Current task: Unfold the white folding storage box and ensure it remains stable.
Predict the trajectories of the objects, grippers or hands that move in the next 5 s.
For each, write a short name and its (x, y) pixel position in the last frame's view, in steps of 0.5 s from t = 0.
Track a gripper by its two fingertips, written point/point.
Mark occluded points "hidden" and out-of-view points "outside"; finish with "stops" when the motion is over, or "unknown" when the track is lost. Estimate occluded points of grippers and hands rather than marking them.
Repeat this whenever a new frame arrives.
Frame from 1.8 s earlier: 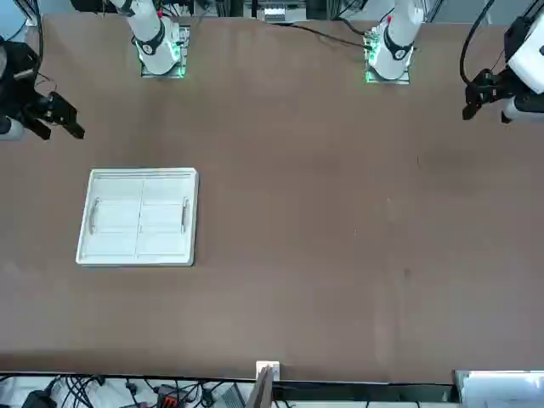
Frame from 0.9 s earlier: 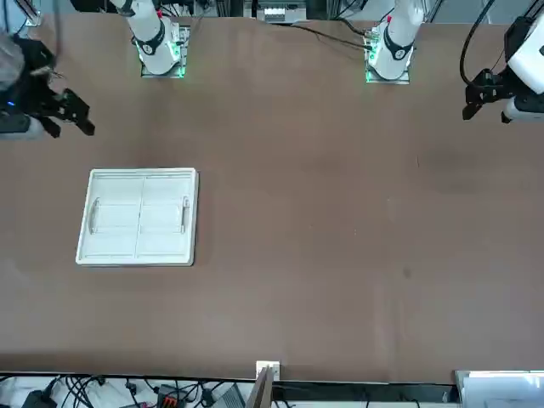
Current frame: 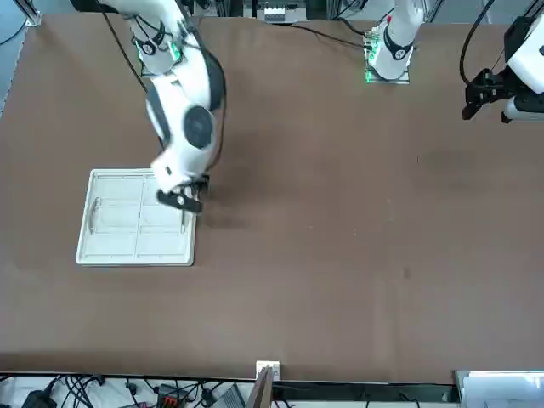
left gripper: (194, 190)/(192, 194) (185, 204)/(185, 209) (183, 211)/(185, 217) (181, 210)/(182, 216) (180, 210)/(181, 215) (181, 210)/(181, 215) (183, 210)/(184, 215) (183, 209)/(184, 213) (179, 207)/(180, 211) (174, 204)/(176, 208) (170, 201)/(172, 205)

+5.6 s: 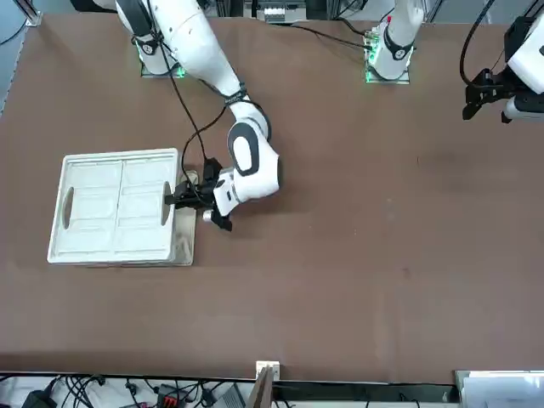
left gripper: (165, 198)/(167, 202) (165, 196)/(167, 200) (165, 194)/(167, 198) (164, 192)/(166, 196) (165, 190)/(167, 194) (165, 189)/(167, 193) (165, 188)/(167, 192) (165, 188)/(167, 192) (165, 187)/(167, 191) (165, 186)/(167, 190) (164, 182)/(166, 187)

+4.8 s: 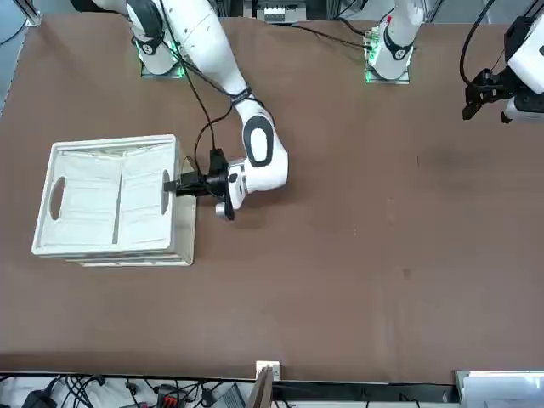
left gripper: (164, 185)/(166, 190) (164, 179)/(166, 184) (170, 173)/(171, 177) (161, 177)/(161, 183) (153, 185)/(150, 194) (148, 201)/(148, 206) (158, 205)/(157, 209) (168, 209)/(167, 213) (175, 206)/(173, 211) (176, 203)/(174, 208) (145, 194)/(144, 199)

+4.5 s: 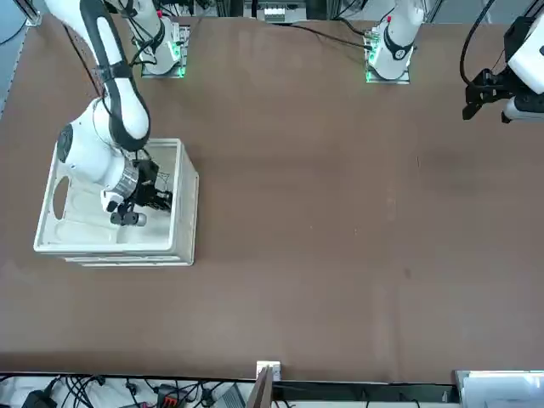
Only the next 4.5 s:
left gripper: (176, 203)/(174, 208) (145, 194)/(144, 199) (116, 192)/(114, 197) (95, 197)/(93, 202) (94, 196)/(93, 201) (94, 196)/(92, 201) (93, 183)/(91, 188) (92, 166)/(91, 170) (85, 162)/(84, 166) (79, 160)/(77, 164)

